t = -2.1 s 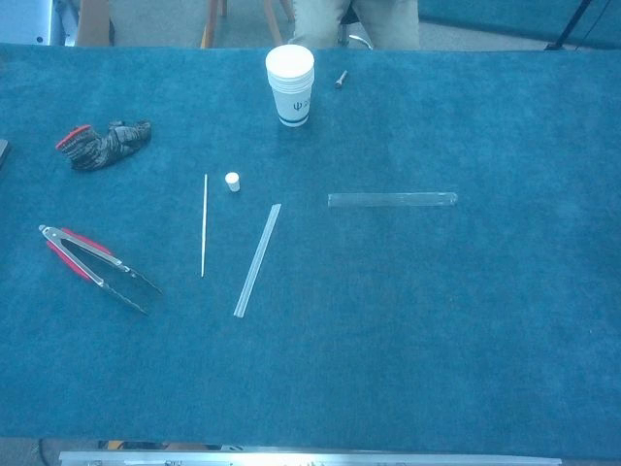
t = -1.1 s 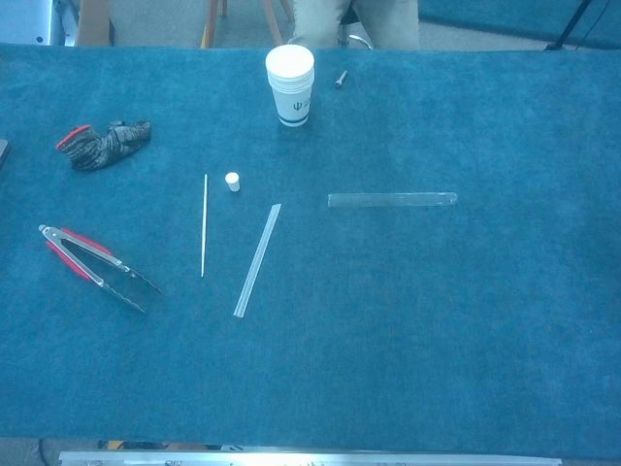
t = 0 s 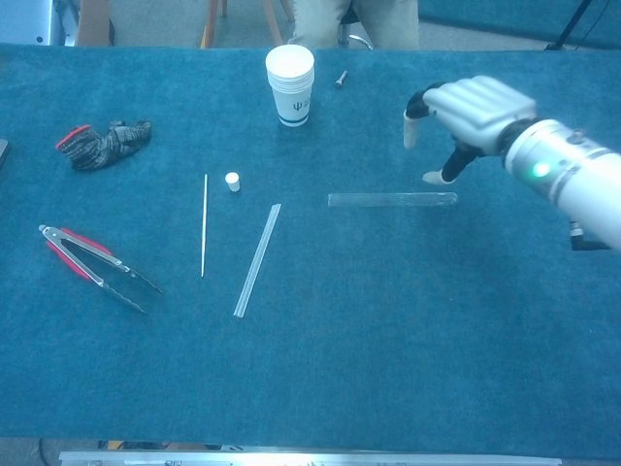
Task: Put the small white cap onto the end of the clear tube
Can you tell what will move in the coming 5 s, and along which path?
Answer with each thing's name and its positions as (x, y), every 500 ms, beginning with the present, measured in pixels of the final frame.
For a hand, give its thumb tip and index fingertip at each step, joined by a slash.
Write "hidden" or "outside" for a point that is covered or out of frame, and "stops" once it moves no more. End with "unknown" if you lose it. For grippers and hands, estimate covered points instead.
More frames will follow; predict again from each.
clear test tube: (392, 199) (392, 199) (392, 199) (392, 200) (390, 201) (386, 170) (386, 119) (396, 86) (406, 82) (415, 80) (425, 80)
left robot hand: outside outside outside outside outside outside outside (50, 172)/(75, 128) (139, 175)/(160, 146) (191, 177)/(207, 156) (219, 183)/(232, 162)
right robot hand: (425, 178)/(409, 146) (407, 197)/(394, 171) (397, 206)/(385, 184) (392, 207)/(383, 190) (388, 209)/(382, 195) (385, 180)/(378, 165) (388, 131)/(380, 112) (400, 100)/(392, 79) (410, 95)/(402, 75) (418, 93)/(409, 74) (428, 93)/(419, 75)
human hand on the right: outside outside outside (380, 6)/(384, 15) (374, 4)/(380, 10) (368, 6)/(374, 14) (362, 9)/(368, 17) (360, 7)/(367, 15) outside outside (345, 4)/(351, 12)

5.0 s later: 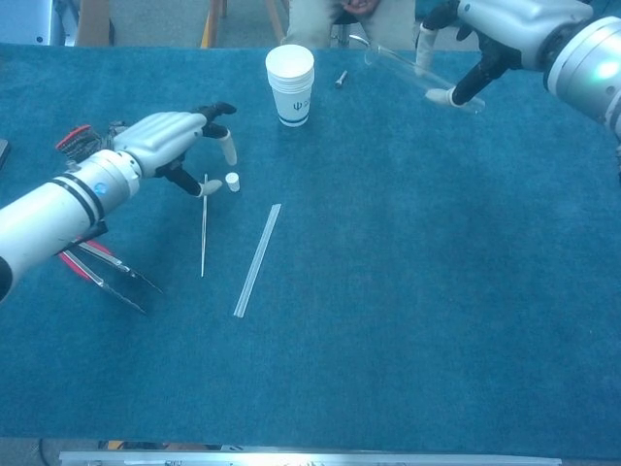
clear test tube: (425, 80) (430, 83) (434, 83) (438, 83) (441, 84) (445, 84) (445, 84) (444, 89) (411, 107) (354, 130) (296, 139)
small white cap: (233, 182) (233, 182) (233, 182) (233, 182) (233, 182) (233, 182) (232, 182) (230, 178) (179, 142) (97, 88) (41, 56)
left robot hand: (219, 183)/(232, 162) (234, 186)/(247, 166) (235, 186)/(246, 168) (234, 188)/(243, 171) (234, 189)/(241, 174) (234, 188)/(240, 174) (233, 186)/(239, 174) (231, 183)/(235, 172) (179, 147)/(183, 135) (97, 94)/(102, 80) (40, 61)/(45, 45)
right robot hand: (428, 93)/(419, 75) (433, 96)/(425, 77) (437, 96)/(429, 77) (441, 96)/(433, 77) (444, 97)/(437, 79) (448, 97)/(440, 79) (448, 99)/(440, 81) (447, 103)/(440, 84) (414, 121)/(406, 102) (357, 145)/(349, 127) (299, 154)/(293, 137)
human hand on the right: (345, 4)/(351, 12) (335, 2)/(342, 7) (330, 1)/(337, 5) outside outside outside outside outside outside (368, 3)/(373, 8) (368, 5)/(373, 12)

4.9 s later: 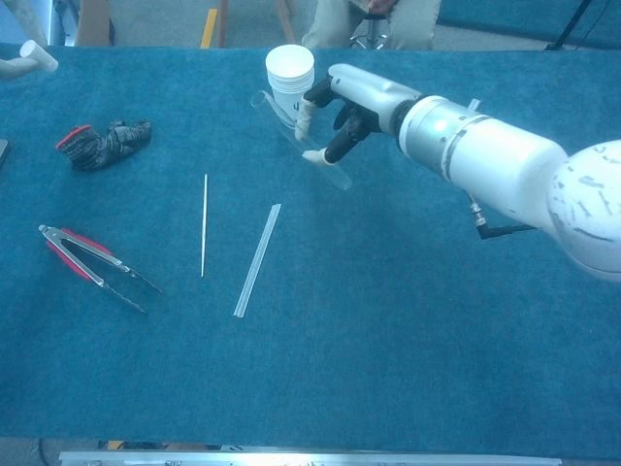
clear test tube: (302, 140) (271, 137) (244, 136) (222, 137) (208, 133) (204, 133) (199, 135) stops
small white cap: (39, 56) (50, 52) (89, 57) (112, 57) (122, 61) (131, 71) (137, 75) (139, 78) (138, 78) (140, 81) (144, 82)
left robot hand: (38, 62)/(43, 46) (49, 58)/(54, 41) (88, 64)/(94, 45) (111, 63)/(117, 45) (122, 68)/(128, 50) (131, 78)/(136, 61) (136, 82)/(142, 64) (138, 85)/(145, 67) (137, 85)/(143, 68) (140, 87)/(145, 70) (144, 88)/(148, 72)
right robot hand: (305, 154)/(299, 137) (275, 150)/(270, 135) (246, 150)/(242, 134) (224, 150)/(221, 135) (210, 146)/(207, 130) (207, 147)/(204, 131) (201, 150)/(198, 134) stops
human hand on the right: (369, 5)/(374, 12) (367, 5)/(372, 12) (375, 16)/(377, 27) (371, 27)/(374, 38) (369, 18)/(373, 30) (365, 15)/(373, 23) (400, 36)/(407, 47) (397, 42)/(405, 52) stops

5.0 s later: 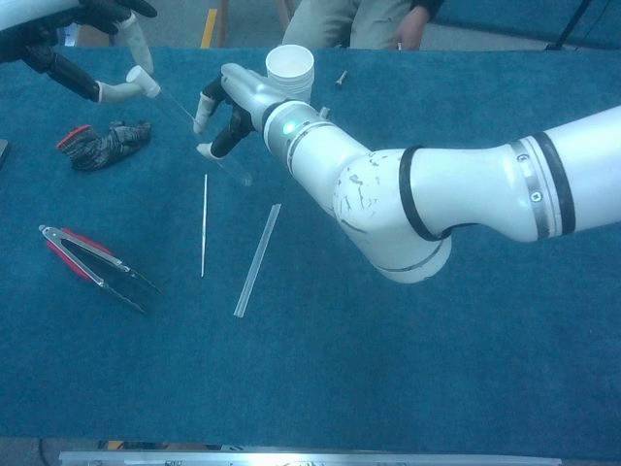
clear test tube: (197, 134) (194, 133) (213, 135) (245, 142) (277, 175) (273, 209) (271, 212) (267, 200) stops
small white cap: (144, 82) (143, 84) (150, 94) (175, 126) (211, 184) (216, 229) (215, 241) (212, 233) stops
left robot hand: (144, 88)/(148, 72) (145, 92)/(150, 78) (123, 84)/(142, 29) (68, 66)/(62, 0) (8, 54)/(0, 0) outside outside outside outside outside outside
right robot hand: (199, 148)/(196, 131) (194, 146)/(191, 130) (212, 146)/(209, 130) (247, 152)/(242, 137) (280, 183)/(275, 169) (279, 216)/(273, 201) (279, 219)/(267, 196) (309, 183)/(285, 134) (427, 124)/(407, 59) (549, 110)/(538, 29) outside
human hand on the left: outside outside outside outside outside outside outside (314, 3)/(309, 11) (253, 5)/(271, 12) (239, 7)/(273, 21) outside
human hand on the right: (395, 42)/(403, 52) (398, 43)/(409, 51) (399, 41)/(408, 49) (410, 36)/(416, 46) (425, 46)/(433, 54) (418, 42)/(422, 49) (382, 16)/(380, 26) (362, 24)/(369, 36) (343, 86)/(344, 112) (359, 12)/(355, 35) outside

